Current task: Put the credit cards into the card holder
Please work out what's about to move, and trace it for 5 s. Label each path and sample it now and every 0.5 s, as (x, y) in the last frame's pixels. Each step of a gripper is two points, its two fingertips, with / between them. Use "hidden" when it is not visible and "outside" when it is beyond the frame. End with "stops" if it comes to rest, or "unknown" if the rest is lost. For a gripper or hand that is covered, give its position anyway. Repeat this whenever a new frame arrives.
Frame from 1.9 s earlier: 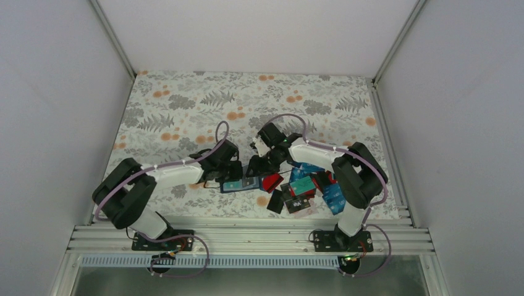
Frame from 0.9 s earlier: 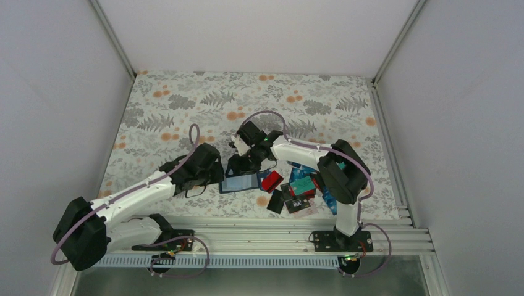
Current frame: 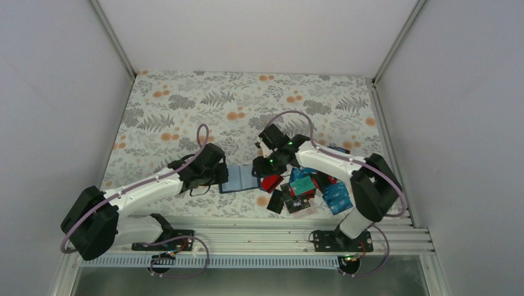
black printed card: (297, 204) (297, 204) (297, 204) (297, 204) (297, 204) (294, 204) (291, 202) (292, 200) (293, 200) (287, 201) (283, 207)
robot's left gripper: (225, 174)/(226, 174) (252, 176)/(257, 177) (277, 185)/(284, 188) (273, 186)/(280, 190) (263, 185)/(269, 189) (262, 185)/(268, 189) (262, 186)/(268, 189) (266, 185)/(271, 188) (282, 189)/(288, 194) (273, 190)/(279, 196) (256, 195)/(263, 201)
robot's right gripper: (253, 174)/(265, 172) (277, 185)/(296, 185) (294, 193)/(315, 199) (292, 193)/(315, 206) (286, 198)/(308, 212) (286, 199)/(302, 211) (289, 196)/(300, 203) (287, 189)/(300, 195) (295, 185)/(314, 195) (290, 190)/(309, 195) (257, 192)/(275, 195)

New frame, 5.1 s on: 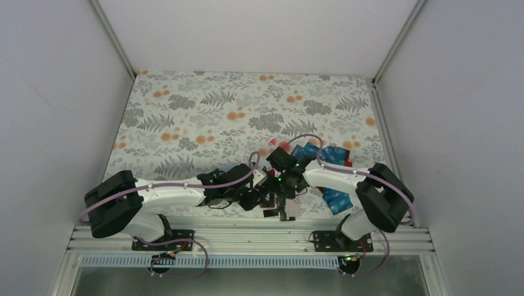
black printed card: (282, 209) (283, 209) (283, 209) (284, 210) (284, 211) (283, 212) (284, 198) (283, 162) (265, 155) (247, 166) (244, 174)
pale pink card: (292, 209) (291, 205) (291, 197) (291, 196) (290, 198) (288, 199) (279, 197) (271, 195) stops
robot's left gripper: (257, 195)/(263, 201) (277, 193)/(280, 196) (284, 193)/(286, 195) (283, 198)/(285, 199) (284, 200)/(285, 201) (283, 199)/(284, 200) (277, 181)/(279, 182) (254, 162)/(256, 162) (218, 169)/(220, 169) (209, 177)/(210, 177) (211, 177)/(212, 177)
robot's right gripper: (259, 192)/(278, 195) (280, 216)/(298, 221) (281, 219)/(297, 226) (282, 216)/(294, 225) (285, 217)/(293, 223) (289, 217)/(290, 218) (288, 205)/(289, 205) (285, 168)/(286, 168) (264, 165)/(265, 165) (251, 177)/(251, 177) (249, 182)/(250, 182)

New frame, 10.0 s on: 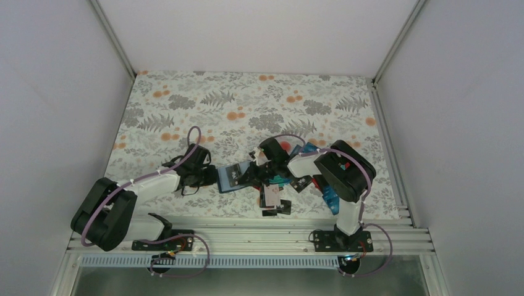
robot's left gripper: (215, 178)/(215, 178) (215, 178)/(215, 178) (215, 177)/(215, 177) (216, 180)/(217, 180) (221, 187)/(222, 187) (226, 184)/(226, 183) (222, 183)/(223, 183) (218, 177)/(218, 177) (226, 170)/(226, 170) stops
robot's right gripper: (238, 183)/(239, 183) (234, 181)/(240, 183) (236, 183)/(251, 185) (236, 174)/(252, 173) (234, 176)/(250, 174) (229, 177)/(245, 175) (224, 180)/(239, 177) (227, 174)/(244, 171) (260, 186)/(280, 183) (263, 197)/(284, 194) (264, 197)/(279, 195)

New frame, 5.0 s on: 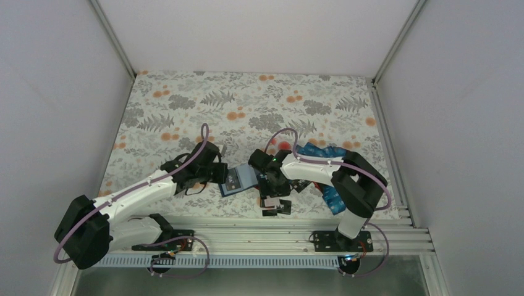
pale pink card: (273, 195) (273, 195) (273, 195) (273, 195) (273, 195) (275, 195) (276, 195) (275, 190) (275, 168) (272, 144) (272, 144)
robot's left gripper: (227, 171)/(227, 171) (227, 171)/(228, 171) (235, 171)/(236, 171) (255, 187)/(256, 187) (266, 192)/(266, 193) (267, 196)/(267, 196) (268, 195)/(268, 195) (266, 193)/(266, 193) (258, 165)/(262, 166) (253, 157)/(256, 161) (258, 158)/(260, 161)
robot's right gripper: (264, 197)/(279, 195) (269, 194)/(283, 192) (272, 192)/(288, 190) (274, 186)/(288, 188) (276, 190)/(288, 193) (272, 193)/(281, 196) (279, 194)/(282, 195) (279, 190)/(280, 190) (279, 163)/(280, 163) (278, 143)/(278, 143) (278, 142)/(278, 142)

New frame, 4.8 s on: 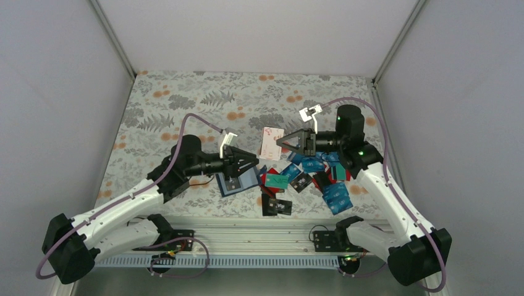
pale pink card: (272, 144) (272, 144) (272, 144) (271, 147) (271, 149) (292, 169) (316, 191) (330, 204) stops
robot's left gripper: (256, 157)/(258, 161) (259, 158)/(261, 161) (260, 158)/(261, 161) (260, 158)/(262, 161) (264, 159)/(265, 162) (266, 159)/(266, 159) (278, 153)/(279, 153) (266, 156)/(266, 156) (273, 156)/(273, 156) (267, 156)/(270, 158) (256, 149)/(259, 151)
robot's right gripper: (278, 142)/(278, 141) (278, 142)/(278, 141) (278, 142)/(278, 142) (279, 144)/(278, 144) (276, 148)/(276, 148) (275, 145)/(275, 145) (287, 150)/(298, 156) (285, 151)/(296, 156) (279, 146)/(282, 144) (275, 146)/(275, 146) (269, 149)/(269, 149)

